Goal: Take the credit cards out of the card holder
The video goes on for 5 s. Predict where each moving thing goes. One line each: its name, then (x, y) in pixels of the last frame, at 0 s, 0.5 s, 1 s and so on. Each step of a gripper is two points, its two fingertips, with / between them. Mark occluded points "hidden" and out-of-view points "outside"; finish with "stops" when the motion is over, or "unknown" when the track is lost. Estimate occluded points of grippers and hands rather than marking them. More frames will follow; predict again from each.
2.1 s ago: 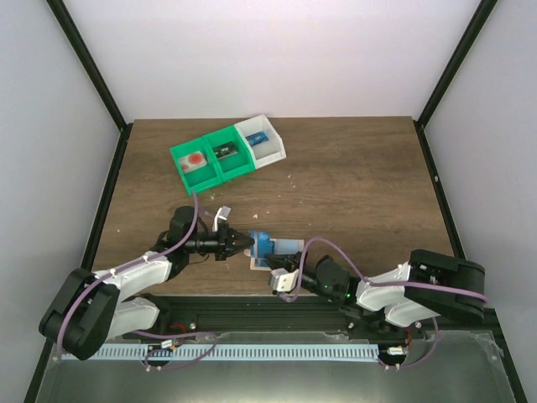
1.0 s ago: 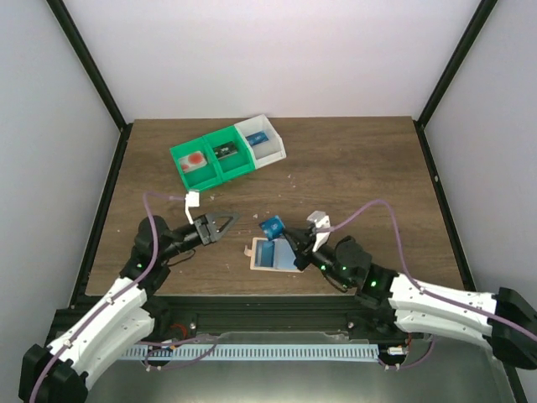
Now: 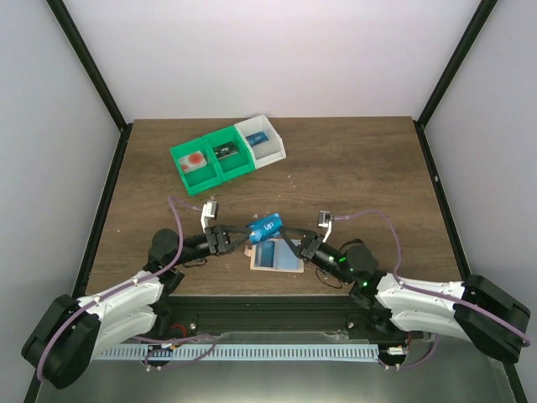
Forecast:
blue VIP card: (265, 228) (267, 226) (266, 226) (256, 214) (235, 174) (223, 146) (236, 138) (250, 131) stops
robot's left gripper: (253, 232)/(251, 231) (253, 230)/(252, 230) (254, 230)/(254, 230) (245, 219)/(245, 219) (219, 175)/(219, 175) (214, 143)/(214, 143) (236, 130)/(236, 130) (244, 127)/(244, 127) (248, 123)/(248, 123) (250, 127)/(250, 127) (251, 123)/(251, 123)
robot's right gripper: (280, 227)/(280, 227) (282, 224)/(282, 224) (281, 225)/(281, 225) (285, 222)/(286, 228) (282, 229)/(292, 228) (291, 227)/(305, 223) (296, 227)/(311, 223) (301, 229)/(316, 226) (307, 228)/(323, 225) (308, 226)/(324, 223) (311, 224)/(327, 221)

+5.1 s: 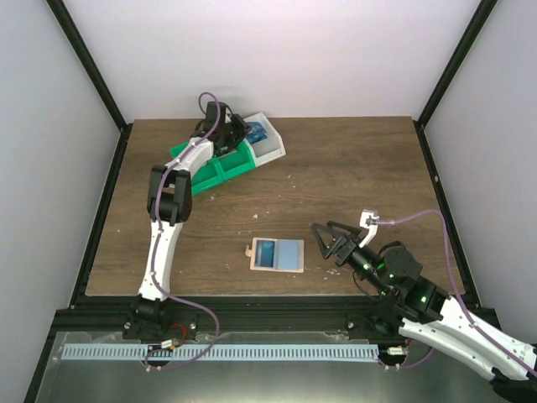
blue VIP card: (253, 130) (254, 132) (254, 138) (248, 144) (224, 148) (230, 176) (230, 182) (228, 184) (226, 186) stops
green and white three-bin tray: (227, 154) (227, 154) (227, 154) (227, 154) (227, 154) (227, 154) (226, 154) (224, 152) (221, 151) (220, 149) (218, 146)
white card with red circles: hidden hidden hidden hidden hidden (193, 160) (192, 160) (190, 159) (188, 157) (186, 152) (185, 146)
robot's left gripper: (250, 123)/(250, 123) (250, 126)/(250, 126) (250, 134)/(250, 134) (247, 134)/(247, 134) (219, 143)/(219, 143) (223, 175)/(223, 175) (221, 181)/(221, 181) (219, 184)/(219, 184) (217, 186)/(217, 186) stops
robot's right gripper: (313, 223)/(328, 221) (310, 219)/(331, 216) (308, 219)/(330, 216) (298, 200)/(328, 198) (295, 165)/(311, 164) (278, 151)/(294, 151) (275, 145)/(284, 145) (275, 149)/(279, 149) (271, 152)/(277, 152) (270, 143)/(275, 143) (266, 149)/(269, 148)

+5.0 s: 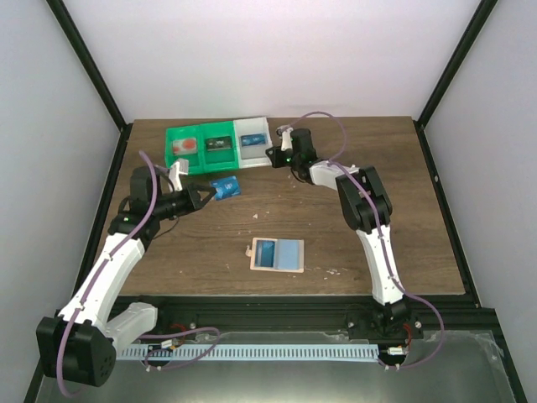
blue VIP card: (225, 188) (230, 186) (237, 184) (243, 170) (253, 163) (260, 162) (261, 165) stops
green and white three-bin tray: (218, 146) (221, 158) (224, 172) stops
white card with red circles: (185, 146) hidden hidden hidden hidden hidden hidden hidden (189, 170) hidden (189, 170)
black card: (218, 144) (221, 154) (224, 168) hidden hidden (224, 170) stops
blue card: (253, 140) (257, 152) (261, 165) (261, 168) (261, 168) (261, 168) (260, 167) hidden hidden hidden hidden
robot's left gripper: (217, 188)/(217, 188) (217, 188)/(217, 188) (230, 182)/(230, 182) (239, 165)/(239, 165) (250, 158)/(250, 158) (260, 156)/(260, 156) (257, 153)/(259, 152) (256, 150)/(260, 148) (245, 138)/(255, 135) (245, 189)/(246, 188) (258, 229)/(258, 229)
robot's right gripper: (266, 149)/(269, 149) (273, 166)/(275, 166) (273, 180)/(275, 179) (271, 190)/(285, 188) (281, 197)/(303, 191) (290, 192)/(313, 186) (299, 188)/(325, 182) (302, 187)/(328, 182) (298, 200)/(322, 199) (291, 232)/(298, 232) (271, 257)/(278, 257)

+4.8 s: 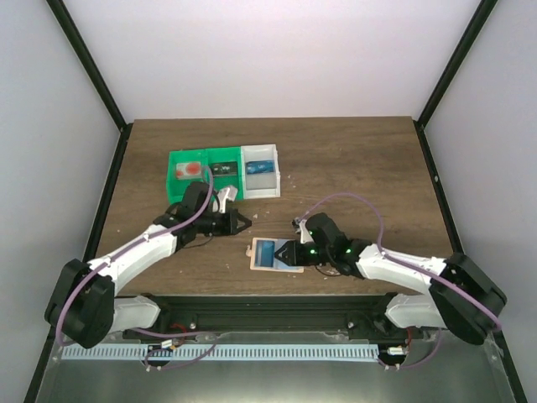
robot's left gripper: (254, 221)/(254, 221) (260, 240)/(260, 240) (258, 248)/(258, 248) (255, 250)/(255, 250) (256, 246)/(257, 246) (259, 250)/(260, 249) (261, 250)/(262, 250) stops

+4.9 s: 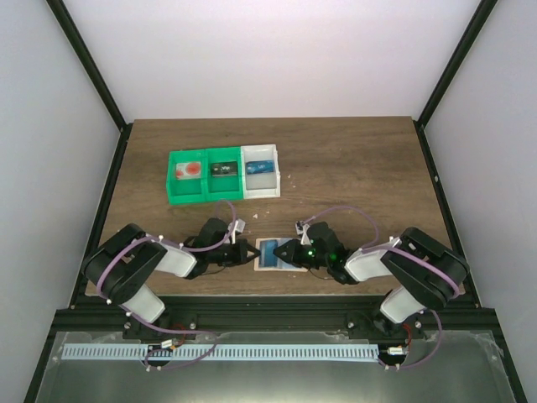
blue VIP card: (269, 254) (269, 254) (269, 254) (270, 254) (270, 254) (270, 254) (273, 254) (277, 254) (287, 241) (273, 230) (266, 231)
robot's left gripper: (263, 252)/(263, 252) (263, 253)/(263, 253) (263, 253)/(263, 253) (264, 253)/(264, 253) (264, 253)/(264, 253) (264, 253)/(264, 253) (264, 253)/(265, 253) (265, 253)/(265, 253) (266, 243)/(274, 241) (263, 230)/(268, 222) (255, 233)/(257, 221)
robot's right gripper: (274, 250)/(276, 251) (276, 251)/(276, 251) (282, 253)/(282, 253) (277, 253)/(279, 254) (275, 252)/(278, 254) (276, 252)/(277, 252) (281, 253)/(281, 253) (285, 251)/(285, 251) (294, 240)/(294, 240) (278, 231)/(278, 231) (274, 233)/(274, 233)

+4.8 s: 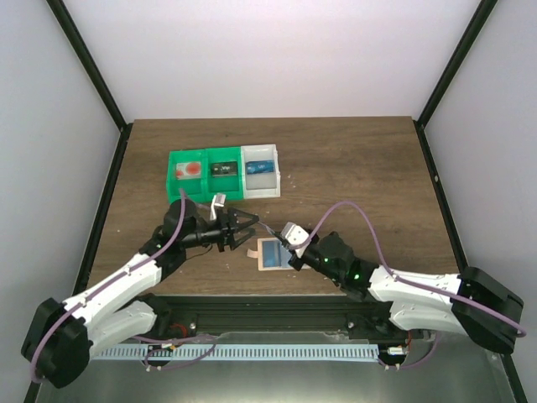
blue VIP card: (268, 228) (262, 236) (262, 236) (266, 229) (260, 198) (259, 181) (259, 169) (259, 163) stops
robot's left gripper: (258, 229)/(260, 218) (255, 239)/(257, 227) (256, 238)/(257, 235) (258, 234)/(258, 234) (257, 201)/(257, 201) (254, 165)/(254, 165) (257, 164)/(257, 164) (257, 159)/(257, 159) (258, 154)/(258, 154) stops
robot's right gripper: (275, 233)/(275, 233) (269, 239)/(269, 239) (266, 243)/(266, 243) (265, 253)/(274, 237) (282, 257)/(305, 233) (297, 254)/(321, 235) (298, 254)/(322, 235) (302, 250)/(327, 233) (304, 248)/(330, 232) stops

